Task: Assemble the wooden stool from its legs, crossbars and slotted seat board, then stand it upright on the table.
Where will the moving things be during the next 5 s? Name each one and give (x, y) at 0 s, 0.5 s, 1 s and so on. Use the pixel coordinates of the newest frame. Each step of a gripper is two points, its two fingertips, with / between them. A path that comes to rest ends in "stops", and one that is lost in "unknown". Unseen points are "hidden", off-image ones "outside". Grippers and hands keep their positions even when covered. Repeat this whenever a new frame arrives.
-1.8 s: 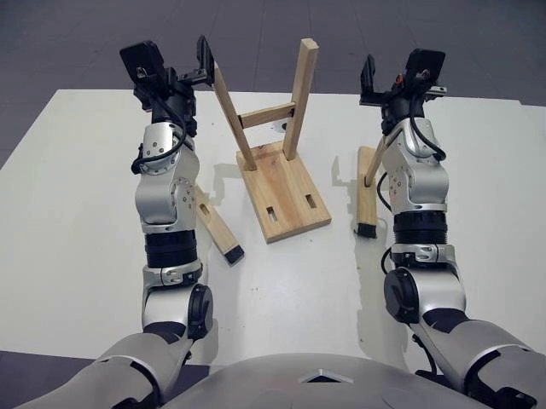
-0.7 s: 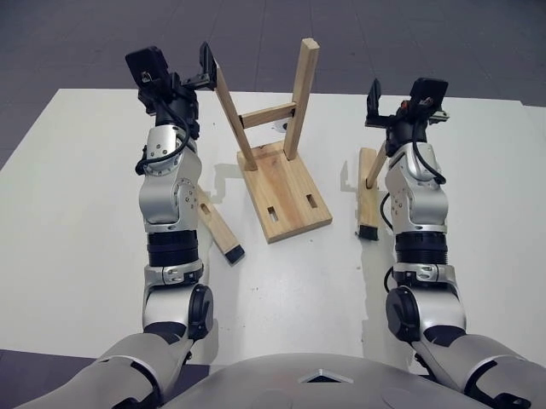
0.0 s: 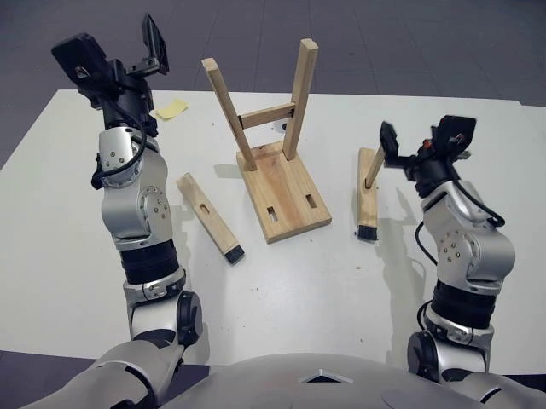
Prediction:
wooden leg with crossbar: (372, 183) (372, 183) (371, 183) (374, 155) (385, 88) (397, 21) (348, 33) (342, 43) (336, 55) (319, 83) (278, 120)
left gripper: (75, 38)/(148, 14) (83, 33)/(160, 13) (110, 49)/(177, 37) (132, 47)/(198, 39) (181, 23)/(255, 20) (230, 0)/(311, 0) (249, 0)/(326, 0) (249, 0)/(313, 0) (252, 0)/(289, 0) (256, 10)/(292, 9) (222, 59)/(252, 54)
right gripper: (384, 121)/(438, 124) (358, 185)/(400, 181) (357, 196)/(388, 191) (360, 163)/(384, 158) (364, 89)/(393, 79) (367, 14)/(402, 0) (319, 68)/(351, 46) (317, 77)/(348, 59) (311, 91)/(344, 71) (304, 135)/(343, 104) (307, 180)/(341, 148)

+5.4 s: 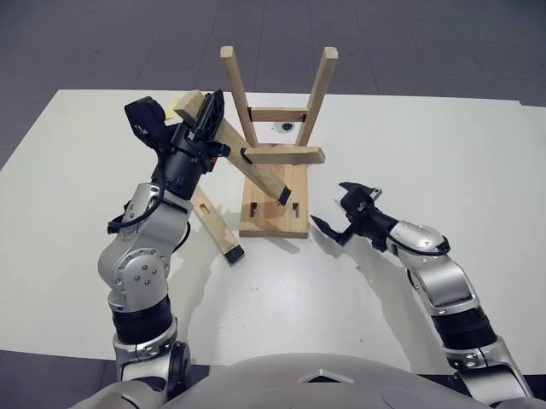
wooden leg with crossbar: (246, 151) (235, 155) (224, 159) (216, 157) (213, 156) (213, 157) (212, 158) (216, 157) (215, 156) (216, 153) (217, 158)
left gripper: (195, 98)/(219, 89) (189, 101)/(211, 95) (182, 104)/(202, 100) (174, 102)/(194, 97) (174, 101)/(194, 97) (176, 102)/(196, 98) (173, 105)/(193, 102) (178, 103)/(198, 100) (178, 102)/(197, 98) (179, 97)/(198, 94) (181, 103)/(199, 101)
right gripper: (311, 216)/(340, 184) (301, 202)/(334, 179) (291, 189)/(328, 173) (289, 199)/(326, 183) (289, 202)/(326, 186) (291, 201)/(327, 185) (292, 200)/(328, 184) (295, 199)/(330, 185) stops

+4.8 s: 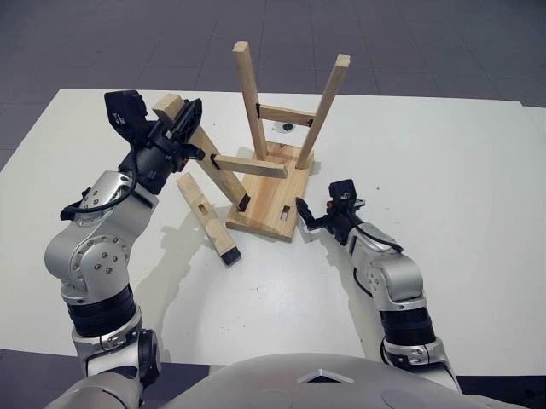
wooden stool seat with two legs: (280, 160) (279, 160) (284, 162) (289, 163) (301, 163) (307, 161) stops
wooden leg with crossbar: (218, 157) (217, 159) (227, 164) (238, 169) (253, 171) (263, 171) (261, 171) (259, 171) stops
slotted wooden leg: (208, 219) (208, 219) (210, 219) (213, 219) (213, 218) (210, 218) (209, 218) (207, 220) (204, 223) (174, 179) (127, 105)
left gripper: (182, 101)/(200, 99) (179, 106)/(198, 103) (192, 114)/(212, 112) (205, 123)/(225, 121) (228, 147)/(251, 149) (237, 140)/(278, 140) (174, 86)/(220, 81) (167, 123)/(206, 117) (177, 184)/(208, 180) (153, 166)/(181, 160) (106, 95)/(134, 85)
right gripper: (296, 198)/(333, 187) (299, 196)/(334, 186) (290, 193)/(325, 181) (282, 191)/(315, 176) (275, 189)/(308, 172) (276, 188)/(308, 171) (275, 187)/(308, 169) (279, 189)/(312, 172) (284, 191)/(318, 176) (311, 183)/(345, 170) (352, 166)/(386, 159)

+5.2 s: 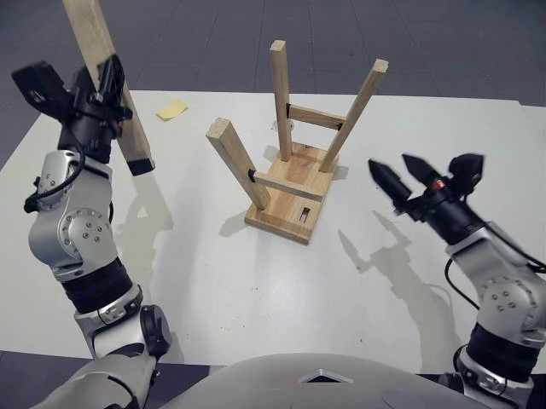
wooden stool seat with two legs: (306, 162) (307, 162) (307, 162) (307, 162) (308, 161) (313, 159) (319, 157) (324, 156) stops
wooden leg with crossbar: (254, 171) (255, 171) (256, 171) (256, 171) (255, 169) (253, 156) (251, 143) (258, 141) (313, 165) (352, 175) (348, 176)
slotted wooden leg: (108, 75) (181, 53) (243, 37) (251, 41) (264, 46) (322, 62) (380, 78) (424, 92) (442, 77) (443, 93) (438, 114)
left gripper: (87, 66)/(115, 55) (180, 30)/(213, 24) (257, 0)/(294, 0) (270, 0)/(308, 0) (270, 2)/(307, 0) outside outside outside (85, 0)/(171, 0) (98, 0)/(178, 0) (97, 0)/(176, 0)
right gripper: (369, 159)/(403, 154) (346, 71)/(395, 69) (323, 0)/(381, 0) (299, 0)/(351, 0) (312, 3)/(346, 4) (358, 19)/(389, 22) (404, 35)/(433, 39) (433, 51)/(459, 54) (448, 39)/(473, 42) (451, 57)/(476, 60) (441, 82)/(465, 84)

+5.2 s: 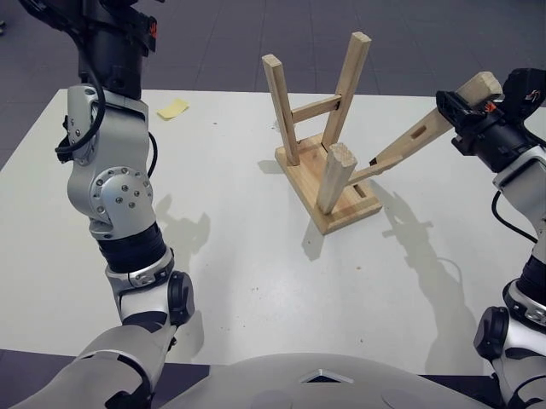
wooden stool seat with two legs: (324, 152) (326, 153) (327, 153) (326, 153) (318, 149) (310, 142) (306, 138) stops
wooden leg with crossbar: (346, 176) (336, 176) (328, 176) (326, 176) (316, 170) (303, 159) (292, 153) (283, 153) (283, 153) (287, 153) (294, 154)
slotted wooden leg: (436, 122) (423, 137) (417, 147) (415, 152) (408, 156) (398, 154) (390, 153) (387, 156) (389, 155) (392, 155) (392, 150)
left gripper: (96, 0)/(175, 0) (98, 0)/(171, 0) (111, 0)/(181, 0) (152, 0)/(218, 0) (177, 0)/(239, 0) (183, 0)/(244, 0) (185, 0)/(246, 0) (182, 0)/(241, 0) (184, 0)/(243, 0) (184, 1)/(243, 0) (188, 1)/(248, 0)
right gripper: (437, 92)/(460, 93) (428, 104)/(452, 104) (421, 113)/(445, 113) (425, 119)/(448, 118) (423, 123)/(446, 124) (413, 123)/(436, 125) (405, 123)/(428, 126) (402, 128)/(425, 130) (404, 126)/(426, 128) (405, 128)/(428, 129) (403, 123)/(426, 123)

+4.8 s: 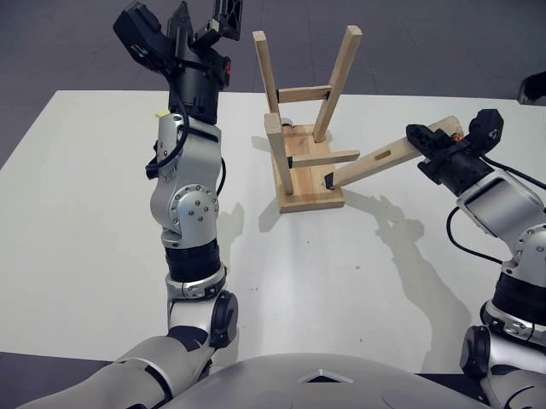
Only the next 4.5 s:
wooden stool seat with two legs: (306, 139) (306, 139) (305, 139) (305, 138) (297, 140) (292, 139) (287, 140) (277, 144) stops
wooden leg with crossbar: (293, 154) (295, 154) (295, 153) (293, 153) (288, 156) (284, 155) (280, 157) (273, 164) stops
slotted wooden leg: (394, 153) (390, 146) (382, 139) (376, 135) (372, 140) (365, 138) (358, 135) (352, 141) (349, 138) (347, 137)
left gripper: (185, 1)/(243, 0) (192, 0)/(254, 0) (200, 0)/(264, 0) (209, 0)/(275, 0) (209, 0)/(275, 0) (220, 0)/(287, 0) (227, 0)/(294, 0) (230, 0)/(298, 0) (252, 2)/(320, 1) (282, 9)/(350, 3)
right gripper: (407, 126)/(429, 126) (398, 118)/(420, 119) (386, 109)/(409, 110) (379, 103)/(401, 105) (372, 112)/(395, 112) (365, 108)/(388, 110) (357, 105)/(380, 106) (348, 114)/(371, 113) (345, 109)/(368, 109) (344, 108)/(367, 108)

